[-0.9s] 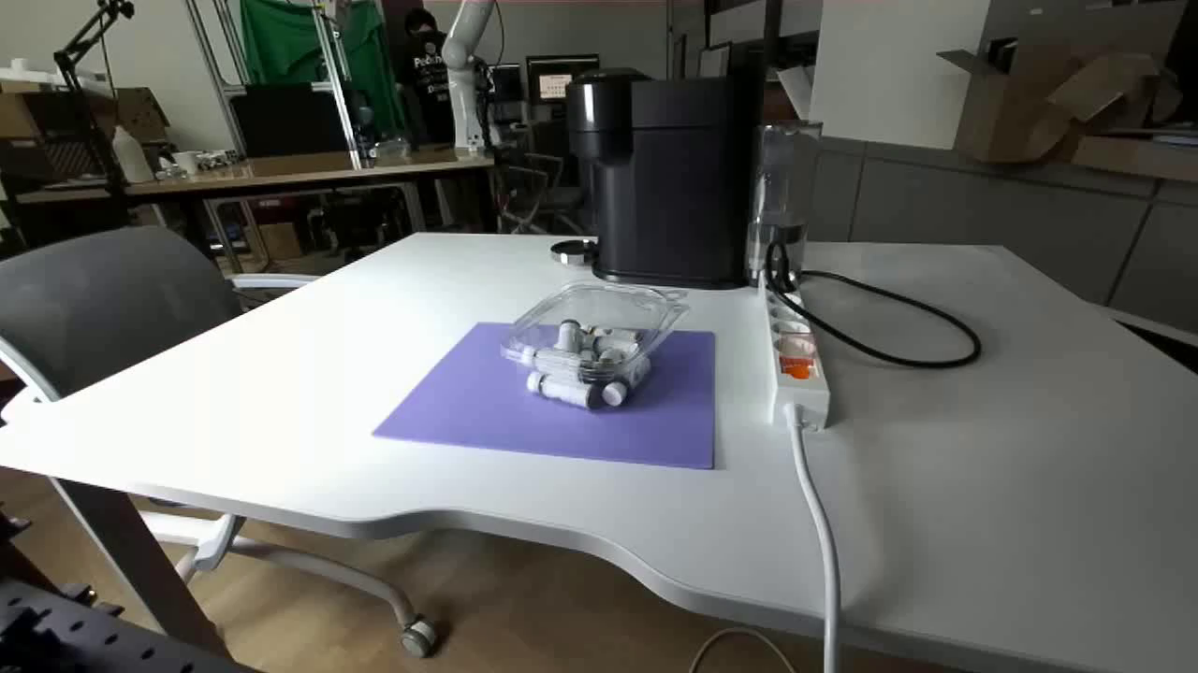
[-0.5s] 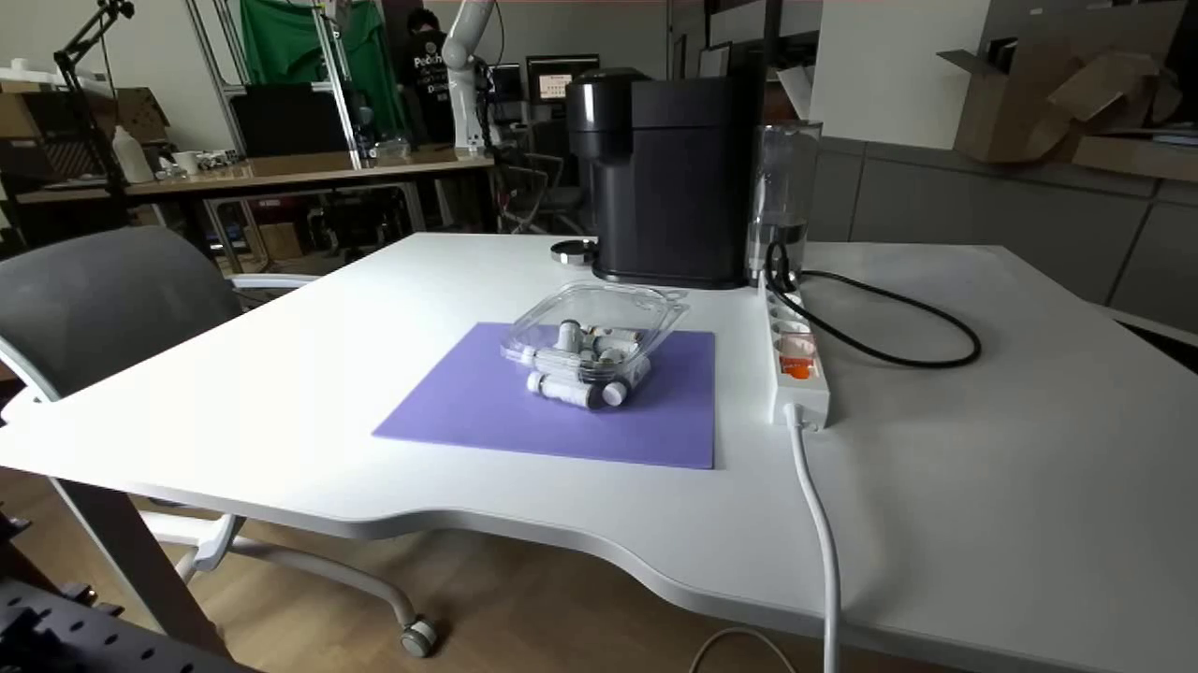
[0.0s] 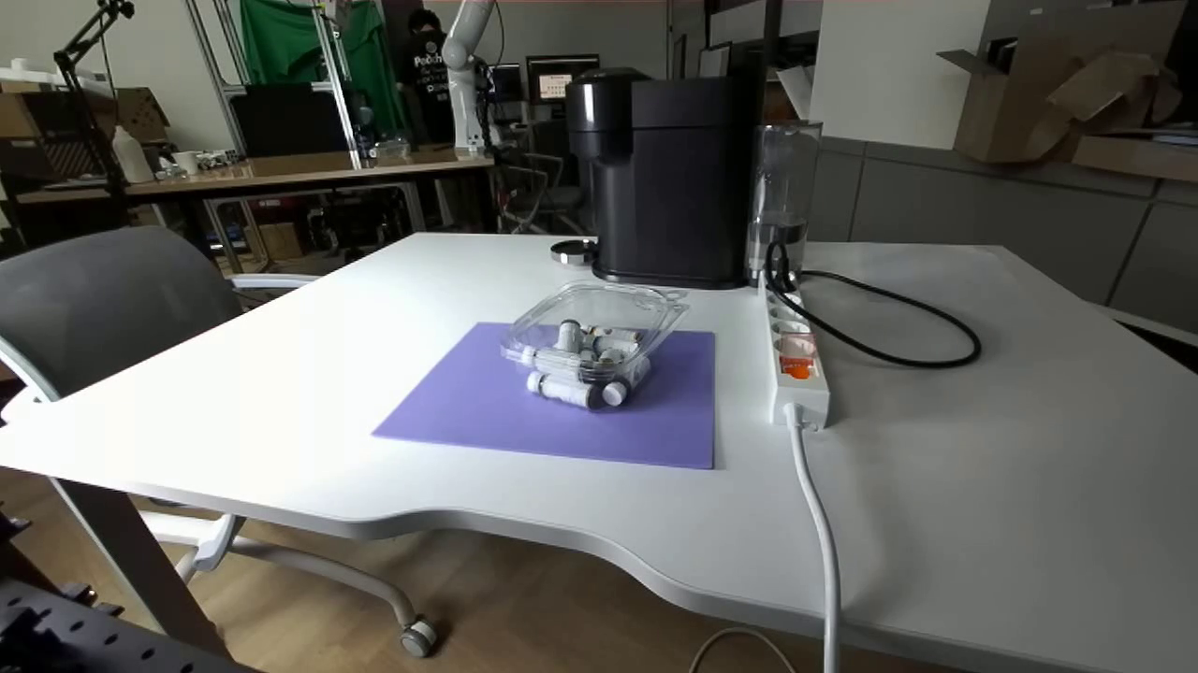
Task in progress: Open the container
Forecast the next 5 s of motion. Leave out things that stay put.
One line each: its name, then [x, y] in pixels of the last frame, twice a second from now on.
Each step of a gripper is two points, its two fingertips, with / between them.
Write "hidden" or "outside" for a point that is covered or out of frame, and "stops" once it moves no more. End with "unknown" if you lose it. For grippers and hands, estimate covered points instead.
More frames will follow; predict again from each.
black two-finger robot gripper: outside outside [573, 87]/[698, 71] [593, 167]/[700, 159] [595, 203]/[699, 200] [610, 255]/[707, 257] [619, 294]/[710, 300] [610, 294]/[698, 305] [600, 295]/[686, 310] [591, 293]/[675, 310] [595, 286]/[679, 303]

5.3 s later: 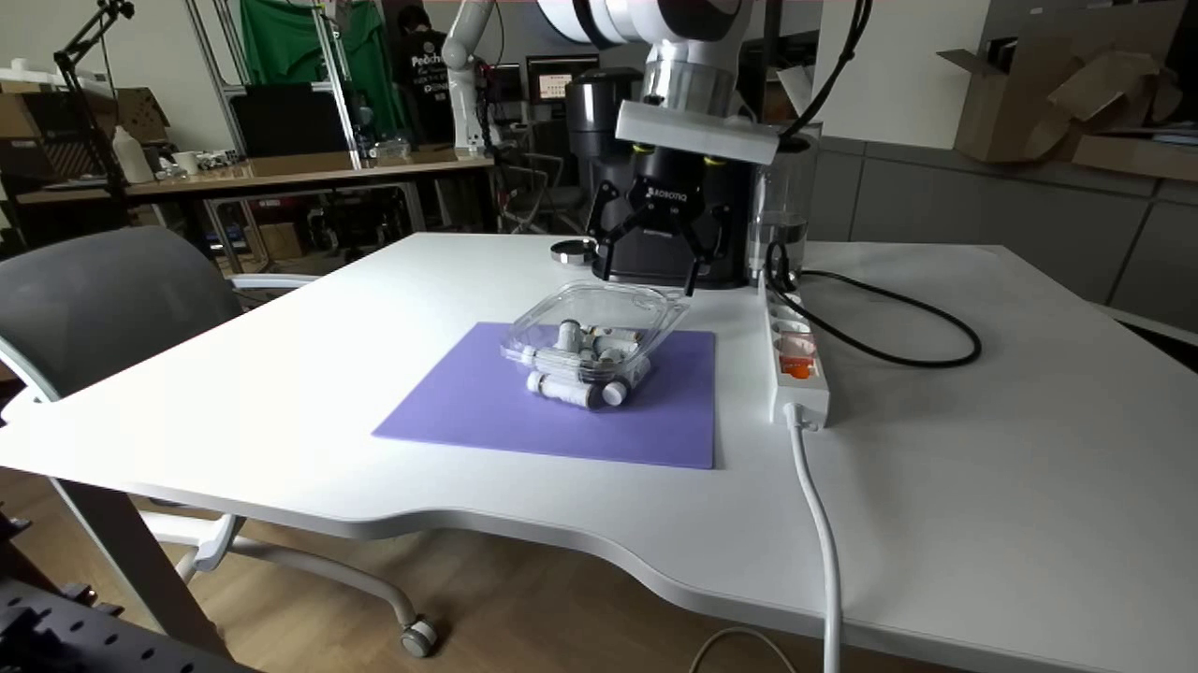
clear plastic container with hinged lid: [593, 342] [593, 342] [593, 341] [587, 341] [575, 341] [569, 331] [559, 324] [546, 315] [529, 317] [523, 322] [517, 325]
black two-finger robot gripper: [605, 280]/[687, 297] [613, 289]/[694, 305] [607, 293]/[686, 306] [594, 288]/[671, 300] [571, 278]/[649, 293] [532, 255]/[614, 275] [486, 241]/[570, 267] [437, 242]/[522, 267] [398, 261]/[484, 276] [388, 267]/[471, 274] [378, 260]/[460, 265]

